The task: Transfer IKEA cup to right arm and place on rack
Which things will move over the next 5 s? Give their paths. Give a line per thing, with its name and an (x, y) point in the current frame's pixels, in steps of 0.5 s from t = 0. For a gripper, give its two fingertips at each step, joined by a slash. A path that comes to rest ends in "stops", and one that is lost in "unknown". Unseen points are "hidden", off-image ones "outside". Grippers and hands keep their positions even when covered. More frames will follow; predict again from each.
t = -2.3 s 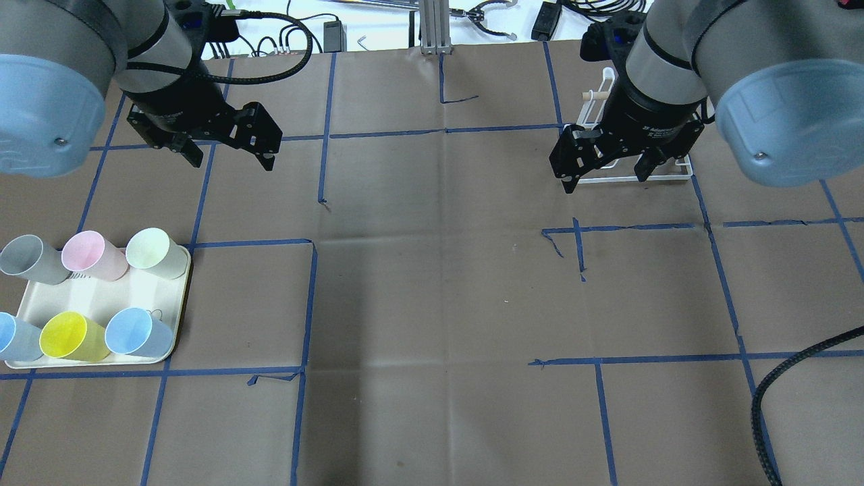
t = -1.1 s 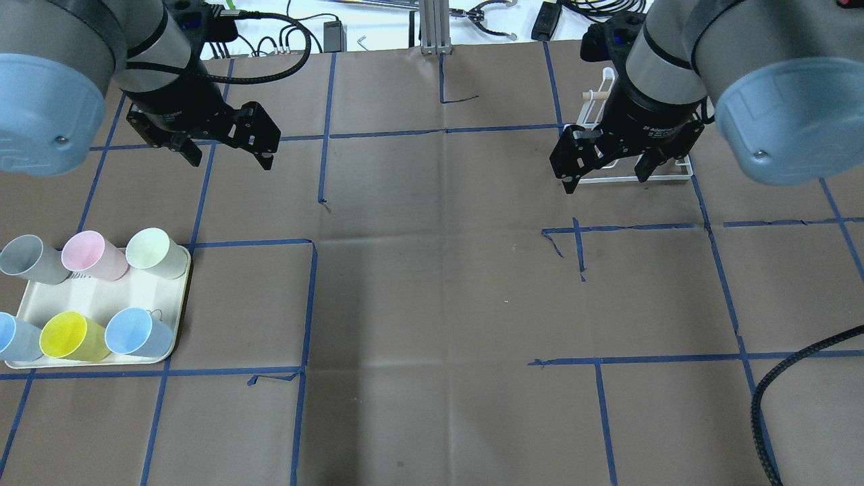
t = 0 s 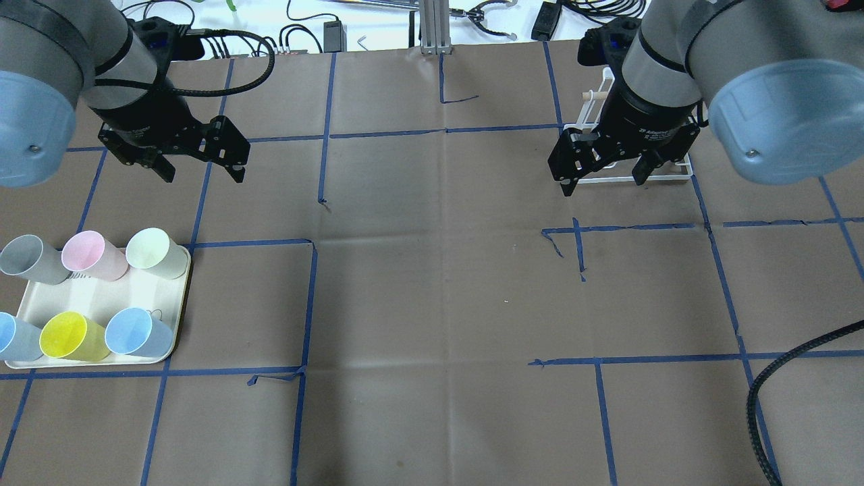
white cup: (157, 254) (157, 254) (157, 254) (157, 254) (157, 254) (157, 254) (157, 254) (157, 255) (142, 249) (123, 241) (127, 216)
robot's left gripper: (174, 177)/(238, 177) (100, 195)/(162, 195) (83, 202)/(141, 200) (113, 226)/(165, 224) (128, 252)/(177, 248) (134, 254)/(183, 251) (142, 258)/(189, 255) (151, 256)/(180, 254) (163, 251)/(165, 251) (142, 239)/(144, 239) (124, 209)/(126, 209)
robot's right gripper: (567, 191)/(632, 181) (567, 191)/(632, 182) (567, 191)/(632, 181) (567, 190)/(632, 181) (568, 191)/(633, 181) (567, 191)/(632, 181) (567, 191)/(632, 181) (567, 191)/(632, 181) (567, 191)/(632, 182) (569, 194)/(634, 184) (546, 170)/(608, 166)

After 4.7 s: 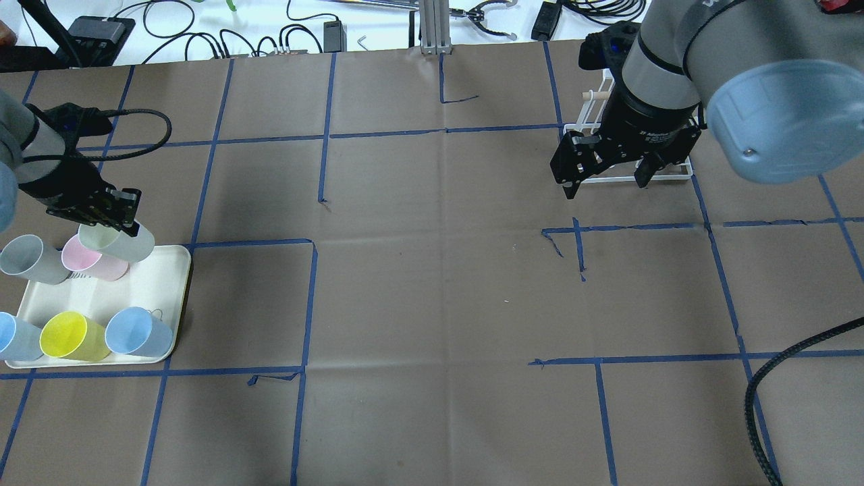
white cup: (117, 239) (131, 205) (192, 136) (259, 100) (305, 108) (347, 109) (380, 123) (402, 131) stops
robot's left gripper: (132, 231)/(134, 231) (136, 197)/(138, 197) (201, 130)/(203, 130) (265, 102)/(266, 102) (311, 116)/(312, 116) (352, 117)/(353, 118) (392, 135)/(393, 136) (410, 150)/(411, 151) stops
robot's right gripper: (568, 192)/(633, 183) (520, 158)/(578, 161) (465, 127)/(511, 159) (472, 104)/(496, 158) (466, 97)/(473, 160) (453, 105)/(458, 167) (453, 101)/(458, 163) (452, 105)/(457, 166) (448, 105)/(454, 164) (428, 97)/(436, 155) (418, 92)/(427, 149)

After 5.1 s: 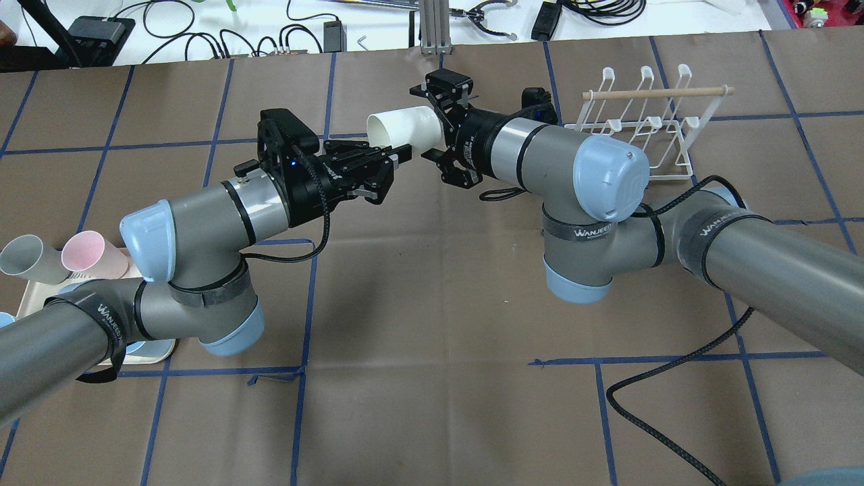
white cup: (405, 130) (405, 130) (403, 128) (402, 128) (402, 127) (413, 108) (463, 68) (537, 41) (604, 38) (609, 43) (614, 49)
robot's left gripper: (409, 149)/(410, 149) (409, 148)/(410, 149) (409, 147)/(410, 148) (407, 142)/(409, 144) (387, 132)/(415, 152) (341, 126)/(378, 149) (288, 113)/(326, 129) (242, 120)/(286, 116) (231, 150)/(284, 140) (206, 172)/(269, 164) (161, 200)/(227, 198)
robot's right gripper: (416, 92)/(425, 149) (410, 94)/(420, 151) (410, 101)/(417, 143) (409, 102)/(416, 141) (409, 100)/(416, 140) (412, 82)/(419, 123) (470, 26)/(484, 62) (528, 3)/(559, 14) (599, 0)/outside outside (607, 17)/(643, 7)

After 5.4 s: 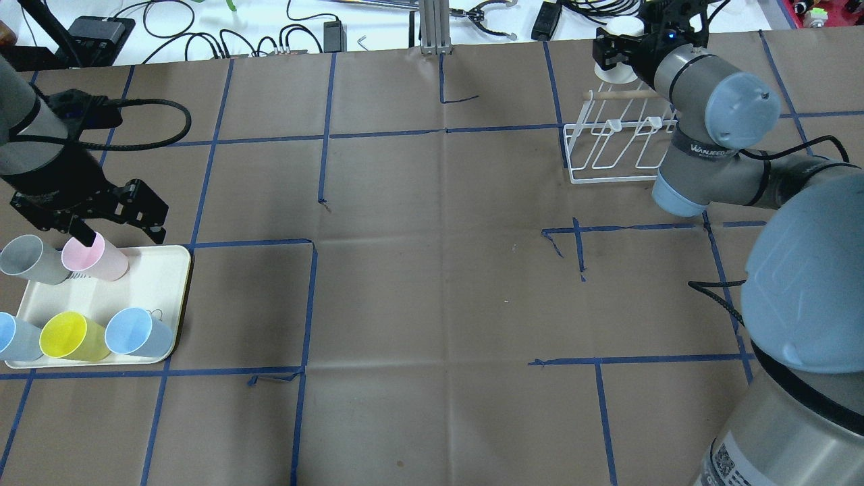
white cup: (618, 54) (610, 73) (602, 91) stops
light blue cup: (139, 333) (139, 333) (139, 333) (139, 333) (139, 333) (128, 332) (113, 330) (99, 328) (94, 288) (110, 224) (169, 133)
robot's left gripper: (95, 242)/(160, 239) (58, 286)/(119, 282) (103, 314)/(158, 309) (123, 322)/(176, 319) (121, 320)/(173, 318) (133, 328)/(170, 326) (153, 333)/(155, 333) (124, 326)/(125, 326) (72, 294)/(73, 294) (121, 220)/(123, 219) (168, 130)/(169, 129)
robot's right gripper: (600, 32)/(634, 22) (591, 40)/(624, 31) (584, 46)/(630, 34) (587, 32)/(636, 20) (594, 1)/(644, 0) outside/(589, 1) (495, 9)/(509, 65) (499, 37)/(497, 98) (502, 40)/(499, 100) (513, 33)/(509, 94) (518, 33)/(513, 93)

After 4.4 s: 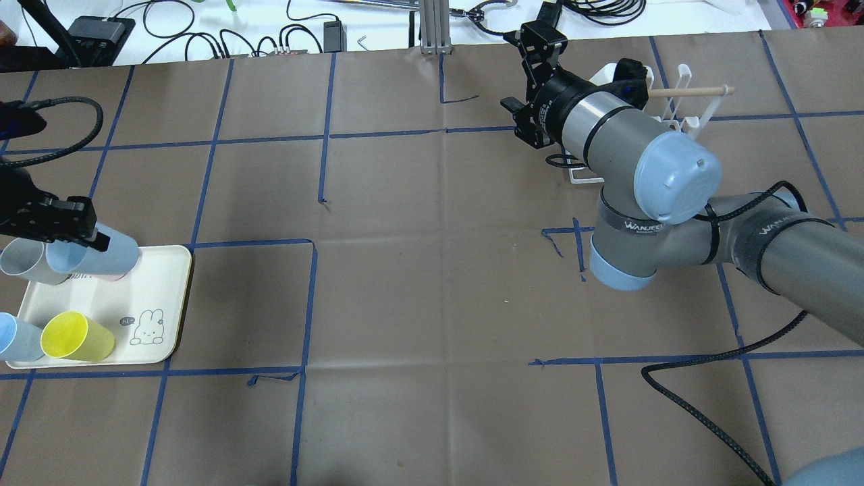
light blue cup: (93, 251) (153, 158) (203, 83) (272, 66) (330, 70) (375, 88) (409, 99) stops
robot's left gripper: (102, 247)/(104, 247) (157, 154)/(158, 153) (203, 82)/(204, 82) (275, 55)/(276, 56) (331, 88)/(332, 88) (380, 110)/(381, 111) (412, 123)/(412, 124) stops
robot's right gripper: (509, 38)/(505, 98) (517, 31)/(513, 92) (515, 38)/(511, 98) (513, 40)/(509, 100) (516, 30)/(512, 91) (507, 40)/(504, 99) (491, 62)/(490, 119) (476, 79)/(477, 136) (471, 68)/(472, 128) (456, 61)/(458, 123) (439, 64)/(443, 123)

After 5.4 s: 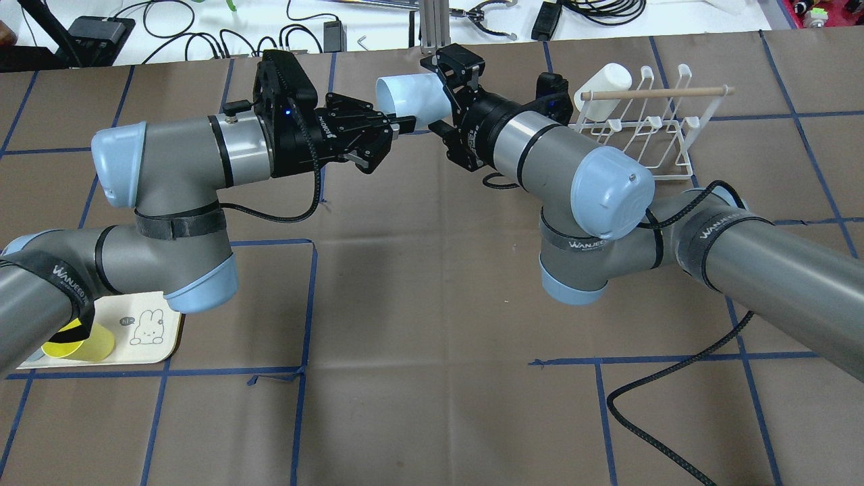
light blue cup: (414, 101) (414, 101) (412, 100) (410, 99) (411, 99) (417, 96) (456, 75) (530, 43) (618, 21) (677, 18) (704, 24)
robot's left gripper: (414, 121)/(415, 122) (414, 121)/(415, 122) (414, 121)/(415, 122) (413, 120)/(414, 122) (406, 113)/(419, 129) (364, 91)/(395, 128) (322, 79)/(358, 112) (264, 89)/(310, 102) (232, 103)/(285, 105) (223, 144)/(283, 146) (206, 162)/(270, 162)
robot's right gripper: (427, 63)/(433, 121) (420, 66)/(427, 123) (418, 64)/(424, 118) (417, 68)/(422, 112) (416, 69)/(422, 112) (420, 66)/(426, 109) (463, 41)/(470, 82) (530, 11)/(550, 41) outside outside (694, 3)/outside

